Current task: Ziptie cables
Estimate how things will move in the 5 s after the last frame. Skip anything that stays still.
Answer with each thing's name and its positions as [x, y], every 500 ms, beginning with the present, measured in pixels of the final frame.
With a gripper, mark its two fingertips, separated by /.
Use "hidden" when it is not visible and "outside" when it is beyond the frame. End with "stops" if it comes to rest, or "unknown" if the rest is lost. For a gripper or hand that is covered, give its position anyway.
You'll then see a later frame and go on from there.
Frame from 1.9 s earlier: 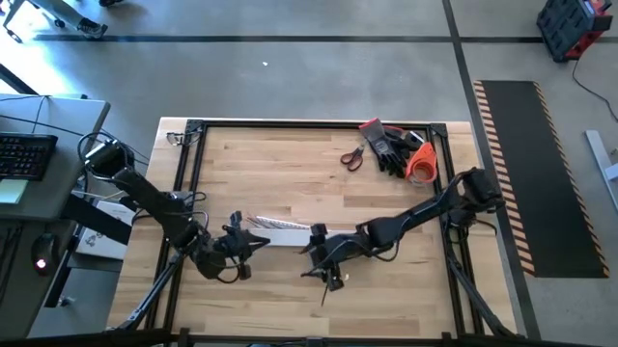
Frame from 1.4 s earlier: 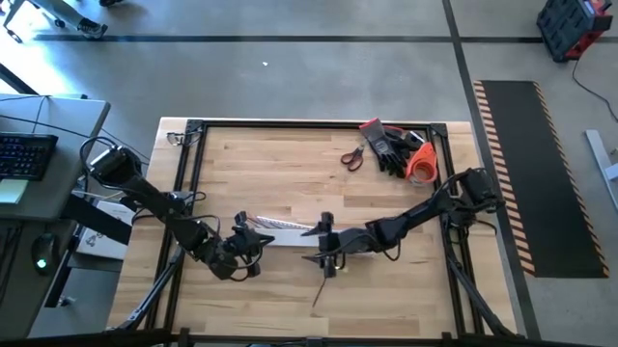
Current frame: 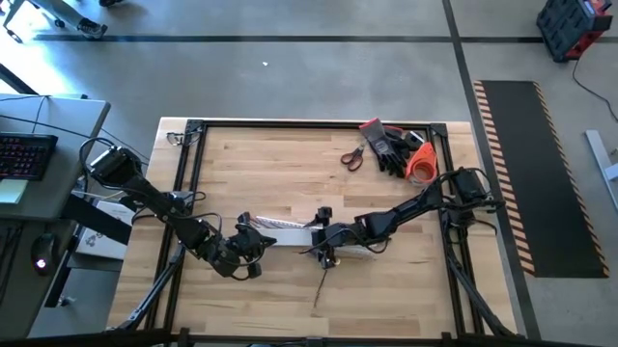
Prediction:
white duct cover: [312, 238] [312, 238] [313, 231] [314, 230] [322, 223] [343, 232] [354, 246] [359, 254] [363, 258] [348, 247] [334, 236]
white slotted cable duct: [316, 239] [316, 239] [320, 237] [321, 236] [321, 236] [321, 236] [321, 236] [323, 237] [325, 239] [327, 228] [327, 223]
bundle of cables: [318, 236] [318, 236] [324, 235] [325, 234] [325, 234] [325, 234] [325, 234] [327, 237] [328, 240] [327, 229] [326, 223]
black zip tie: [324, 275] [325, 276] [321, 266] [325, 266] [326, 268] [325, 268] [325, 268] [325, 272] [326, 277] [342, 258] [353, 247]
robot's left gripper: [277, 241]/[277, 241] [277, 241]/[277, 241] [278, 241]/[278, 241] [278, 242]/[278, 242] [278, 242]/[278, 242] [280, 239]/[280, 239] [292, 213]/[292, 213] [286, 211]/[286, 215] [281, 216]/[282, 221] [285, 219]/[287, 225] [280, 217]/[282, 224]
robot's right gripper: [306, 250]/[304, 228] [307, 245]/[307, 231] [311, 237]/[311, 223] [312, 238]/[312, 224] [315, 227]/[318, 214] [337, 236]/[342, 223] [349, 253]/[354, 240] [354, 264]/[358, 250] [359, 265]/[361, 251] [348, 257]/[348, 242] [330, 241]/[329, 227]

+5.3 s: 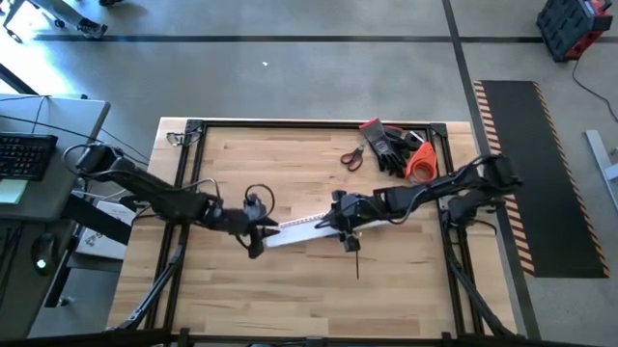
robot's left gripper: [278, 225]/[279, 230] [283, 232]/[283, 232] [283, 230]/[283, 230] [283, 231]/[283, 231] [283, 232]/[283, 232] [283, 233]/[283, 233] [284, 236]/[284, 236] [283, 236]/[283, 236] [290, 232]/[290, 232] [308, 236]/[308, 236] [307, 237]/[307, 237]

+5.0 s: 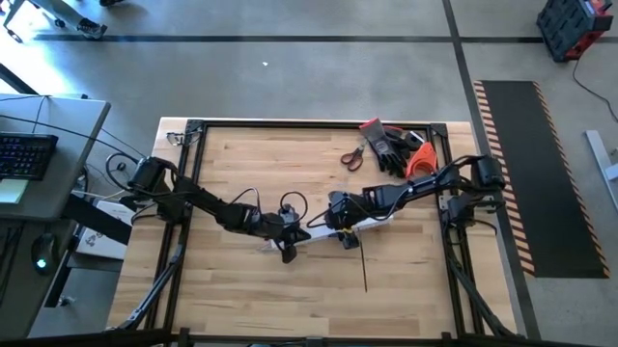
white duct cover: [333, 227] [332, 227] [327, 227] [325, 227] [325, 227] [325, 228] [325, 231] [325, 231] [324, 230] [322, 231] [319, 235]
white slotted cable duct: [331, 229] [331, 229] [327, 229] [325, 229] [325, 229] [325, 232] [325, 235] [325, 235] [324, 234] [322, 235] [319, 238]
bundle of cables: [328, 229] [328, 229] [324, 229] [323, 229] [323, 229] [323, 232] [323, 235] [323, 235] [322, 234] [320, 235] [317, 238]
black zip tie: [362, 257] [362, 257] [357, 257] [356, 256] [363, 258] [366, 259] [368, 259] [369, 262] [373, 251] [373, 249] [369, 258]
robot's left gripper: [307, 237]/[307, 237] [306, 237]/[306, 237] [305, 237]/[305, 237] [307, 233]/[307, 233] [308, 234]/[308, 234] [310, 235]/[310, 235] [312, 235]/[312, 235] [316, 237]/[316, 237] [316, 237]/[316, 237] [316, 237]/[316, 237] [322, 243]/[322, 243]
robot's right gripper: [329, 237]/[325, 222] [343, 225]/[341, 210] [358, 227]/[356, 215] [347, 228]/[344, 213] [348, 234]/[342, 212] [351, 229]/[346, 210] [348, 230]/[345, 217] [351, 238]/[345, 217] [353, 234]/[348, 216] [350, 233]/[347, 223] [347, 240]/[344, 230]

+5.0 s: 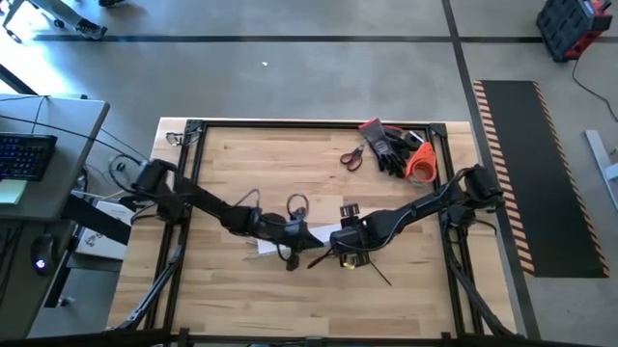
white duct cover: [319, 235] [318, 234] [318, 232] [317, 230] [318, 226] [320, 219] [321, 211] stops
white slotted cable duct: [319, 238] [318, 237] [318, 235] [317, 233] [318, 229] [320, 222] [321, 214] stops
bundle of cables: [317, 238] [316, 237] [316, 235] [315, 233] [316, 229] [318, 221] [319, 212] stops
black zip tie: [369, 258] [367, 258] [366, 255] [365, 254] [361, 253] [355, 252] [356, 245] stops
robot's left gripper: [322, 243]/[322, 243] [328, 245]/[328, 245] [327, 250]/[327, 250] [330, 251]/[330, 251] [315, 242]/[315, 242] [305, 231]/[305, 231] [310, 221]/[310, 221] [282, 198]/[282, 198] [256, 183]/[256, 183] [241, 182]/[241, 182] [246, 194]/[246, 195]
robot's right gripper: [347, 240]/[344, 230] [346, 246]/[343, 235] [359, 231]/[358, 224] [364, 222]/[365, 222] [353, 218]/[353, 218] [357, 220]/[357, 219] [360, 206]/[360, 206] [386, 200]/[386, 200] [398, 222]/[398, 222] stops

